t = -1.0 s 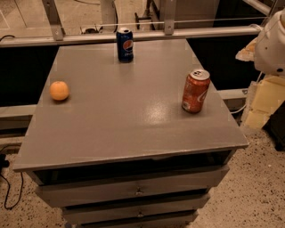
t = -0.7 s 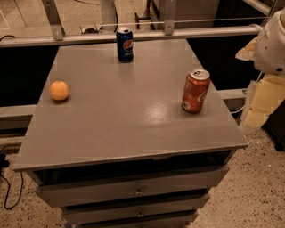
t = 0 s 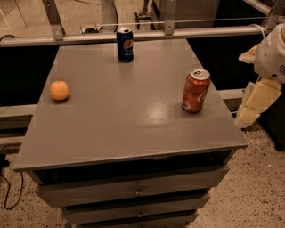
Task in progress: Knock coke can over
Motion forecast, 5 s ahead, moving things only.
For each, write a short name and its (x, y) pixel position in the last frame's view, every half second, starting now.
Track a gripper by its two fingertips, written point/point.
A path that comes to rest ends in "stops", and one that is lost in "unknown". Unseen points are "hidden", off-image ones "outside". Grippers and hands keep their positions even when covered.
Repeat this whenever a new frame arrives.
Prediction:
red coke can: (196, 91) (196, 91) (196, 91) (196, 91) (196, 91) (187, 92) (162, 97) (138, 103) (130, 106) stops
robot gripper: (238, 124)/(240, 58) (227, 119)/(238, 62) (216, 116)/(235, 67) (204, 114)/(223, 71) (188, 115)/(204, 73) (173, 116)/(189, 75) (151, 111)/(170, 70) (129, 105)/(152, 63) (121, 100)/(145, 59) (138, 104)/(157, 61) (159, 106)/(171, 64)

